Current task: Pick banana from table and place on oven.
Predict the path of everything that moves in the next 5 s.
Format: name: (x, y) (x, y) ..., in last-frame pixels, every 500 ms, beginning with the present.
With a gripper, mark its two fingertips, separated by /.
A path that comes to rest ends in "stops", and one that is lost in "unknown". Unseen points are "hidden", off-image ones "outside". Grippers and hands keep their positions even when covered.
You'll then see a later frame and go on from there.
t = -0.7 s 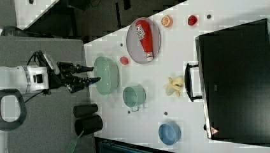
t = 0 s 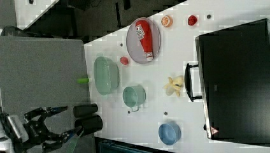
yellow plush peeled banana: (174, 86) (174, 86) (174, 86) (174, 86) (170, 85) (156, 81) (142, 77) (139, 75) (165, 78) (191, 81) (219, 84)
black two-finger gripper: (67, 108)/(81, 127) (120, 92)/(130, 109) (146, 86)/(155, 101) (158, 84)/(167, 98) (160, 83)/(168, 95) (147, 81)/(154, 91) (134, 79)/(141, 88) (132, 79)/(138, 86) (157, 81)/(163, 89) (182, 84)/(187, 93) (207, 88)/(212, 98)

